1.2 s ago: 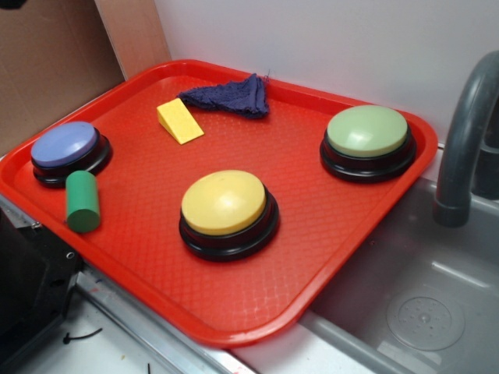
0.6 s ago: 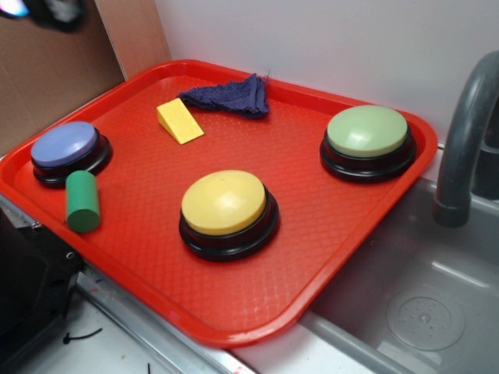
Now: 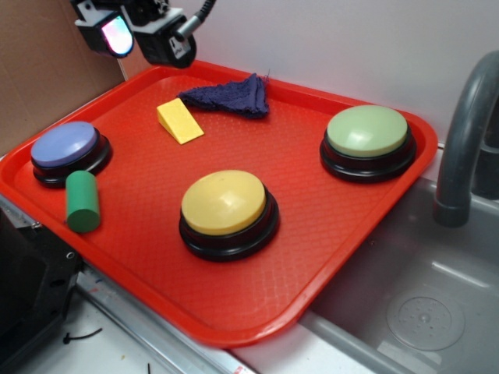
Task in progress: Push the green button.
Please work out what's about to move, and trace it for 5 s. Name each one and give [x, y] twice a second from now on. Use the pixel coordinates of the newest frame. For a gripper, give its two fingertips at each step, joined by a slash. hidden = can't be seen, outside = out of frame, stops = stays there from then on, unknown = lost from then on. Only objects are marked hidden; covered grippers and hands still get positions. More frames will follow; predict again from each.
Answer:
robot's right gripper: [138, 57]/[186, 63] [183, 70]/[232, 87] [266, 65]/[319, 89] [307, 98]/[365, 116] [329, 123]/[383, 142] [347, 123]/[400, 144] [331, 111]/[383, 133] [305, 79]/[360, 100] [280, 63]/[335, 80] [274, 59]/[328, 75] [260, 67]/[313, 82]

